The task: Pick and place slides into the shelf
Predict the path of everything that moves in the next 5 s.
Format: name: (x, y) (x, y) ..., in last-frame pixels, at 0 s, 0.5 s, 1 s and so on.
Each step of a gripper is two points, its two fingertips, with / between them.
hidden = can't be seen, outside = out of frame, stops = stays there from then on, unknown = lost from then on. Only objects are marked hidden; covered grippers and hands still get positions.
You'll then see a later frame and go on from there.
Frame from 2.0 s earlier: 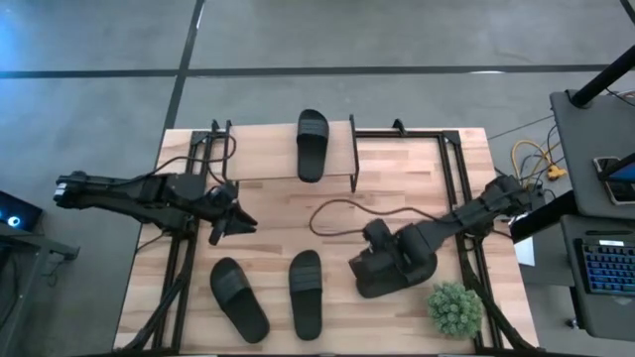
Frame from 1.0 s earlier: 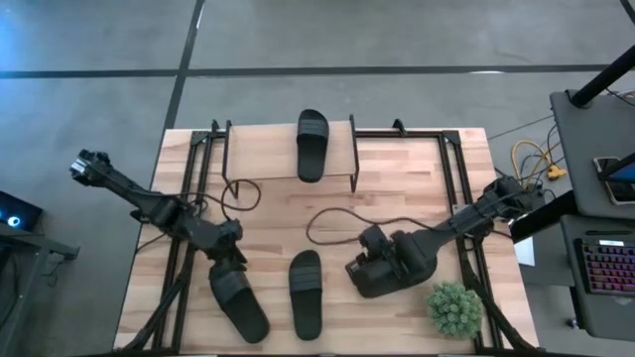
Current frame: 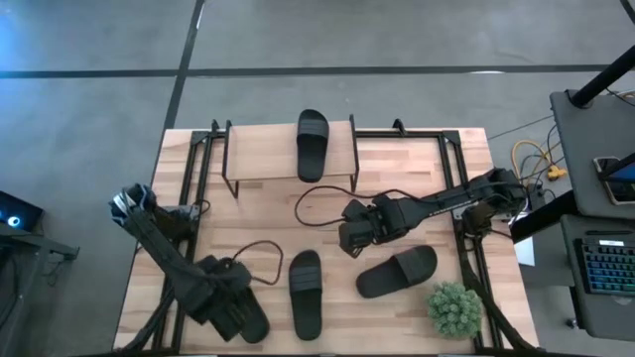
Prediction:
black slide sandal: (239, 299) (239, 299) (239, 299) (239, 298) (240, 300) (253, 268) (265, 235) (269, 220) stops
robot's left gripper: (230, 290)/(232, 293) (222, 301)/(231, 312) (219, 294)/(229, 303) (217, 287)/(226, 296) (230, 277)/(230, 278) (249, 237)/(249, 238) (261, 211)/(261, 211) (265, 197)/(267, 201) (265, 204)/(269, 214) (264, 213)/(269, 223) (266, 268)/(266, 268)

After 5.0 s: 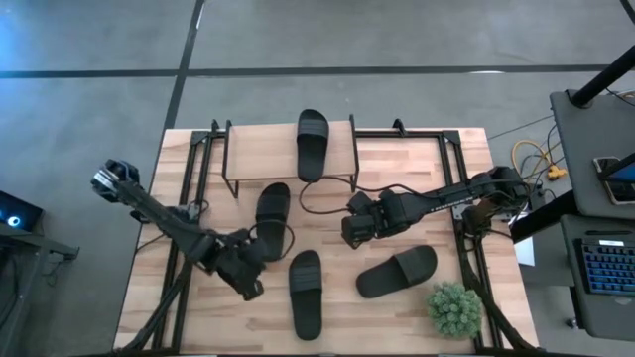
black slide sandal: (272, 221) (272, 221) (272, 210) (272, 200) (271, 189) (271, 180) stops
robot's left gripper: (266, 268)/(266, 268) (272, 277)/(272, 277) (276, 251)/(276, 251) (276, 221)/(277, 221) (279, 215)/(280, 216) (273, 255)/(273, 255) (247, 266)/(248, 266) (238, 250)/(239, 250) (233, 242)/(233, 242) stops
robot's right gripper: (357, 220)/(363, 215) (357, 219)/(363, 213) (358, 221)/(363, 215) (358, 223)/(363, 217) (358, 223)/(363, 217) (358, 236)/(363, 231) (337, 261)/(337, 261) (322, 287)/(322, 287) (319, 313)/(319, 313) (312, 333)/(312, 333) (310, 332)/(310, 332)

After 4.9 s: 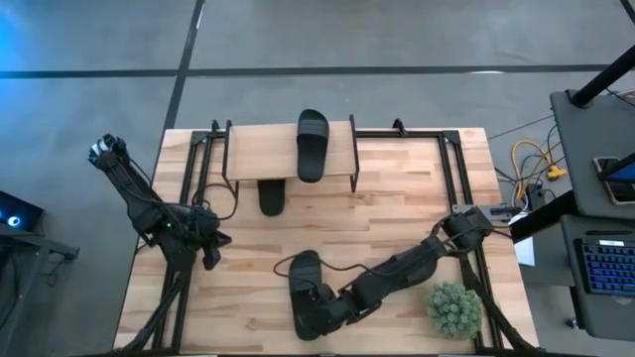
black slide sandal: (306, 295) (306, 295) (306, 295) (306, 295) (306, 295) (306, 293) (305, 286) (290, 276) (272, 245) (272, 188) (272, 151)
robot's left gripper: (230, 240)/(231, 240) (230, 239)/(230, 239) (230, 239)/(231, 240) (230, 239)/(231, 240) (231, 239)/(231, 240) (231, 239)/(231, 240) (230, 240)/(231, 240) (230, 240)/(231, 240) (233, 231)/(234, 231) (228, 211)/(228, 212) (217, 186)/(217, 187)
robot's right gripper: (310, 332)/(310, 332) (301, 317)/(301, 317) (314, 293)/(315, 291) (315, 298)/(319, 283) (310, 292)/(313, 276) (309, 286)/(311, 271) (308, 277)/(308, 268) (301, 263)/(301, 263) (282, 220)/(283, 220) (278, 174)/(279, 174) (283, 127)/(283, 126)

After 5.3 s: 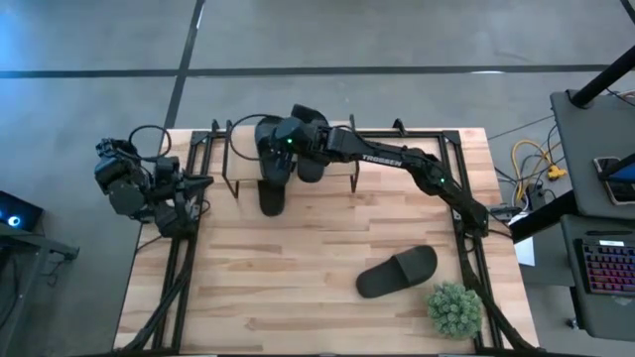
robot's left gripper: (214, 180)/(214, 180) (215, 181)/(216, 182) (216, 182)/(216, 183) (216, 183)/(217, 183) (217, 184)/(217, 185) (221, 189)/(221, 190) (226, 195)/(226, 196) stops
robot's right gripper: (281, 132)/(281, 132) (284, 132)/(285, 131) (282, 141)/(285, 134) (278, 156)/(282, 146) (299, 139)/(305, 133) (338, 122)/(339, 121) (331, 123)/(332, 122) (326, 133)/(327, 132) (330, 123)/(331, 122) (348, 152)/(349, 151) (367, 225)/(369, 223)

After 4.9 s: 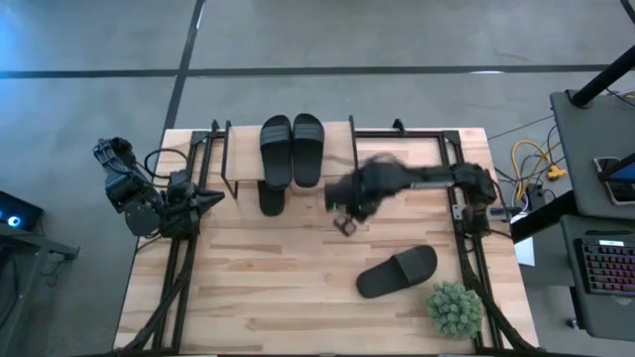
black slide sandal: (397, 272) (397, 272) (397, 272) (396, 271) (382, 265) (334, 247) (317, 222) (317, 218) stops
robot's left gripper: (225, 196)/(226, 196) (226, 198)/(226, 198) (226, 198)/(226, 199) (226, 201)/(226, 201) (226, 201)/(226, 201) (226, 201)/(226, 201) (226, 201)/(226, 202) (226, 201)/(226, 202) (227, 201)/(227, 202) (235, 217)/(235, 218) (248, 242)/(248, 242)
robot's right gripper: (359, 212)/(360, 211) (395, 264)/(404, 259) (398, 276)/(410, 270) (400, 269)/(407, 266) (384, 257)/(385, 257) (337, 231)/(337, 231) (318, 204)/(318, 204) (319, 211)/(319, 207) (312, 214)/(315, 205) (300, 204)/(305, 200) (295, 243)/(296, 243)

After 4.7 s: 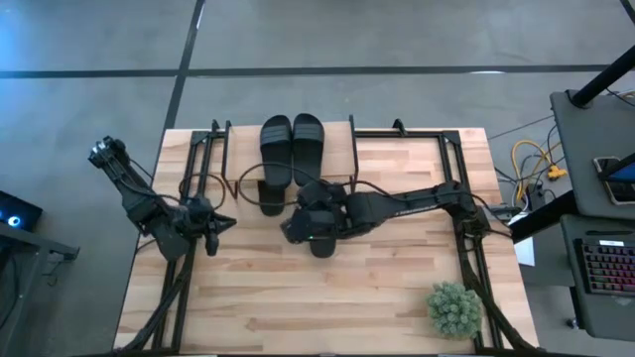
robot's left gripper: (236, 222)/(237, 223) (253, 242)/(253, 243) (260, 230)/(260, 231) (274, 220)/(274, 220) (278, 212)/(278, 212) (276, 198)/(277, 198) (274, 204)/(274, 204) (264, 199)/(265, 199) (265, 195)/(266, 196) (269, 201)/(270, 201) (282, 203)/(282, 203)
robot's right gripper: (297, 205)/(301, 202) (304, 261)/(304, 261) (330, 262)/(330, 262) (340, 249)/(340, 249) (359, 231)/(359, 231) (391, 212)/(391, 212) (402, 204)/(402, 204) stops

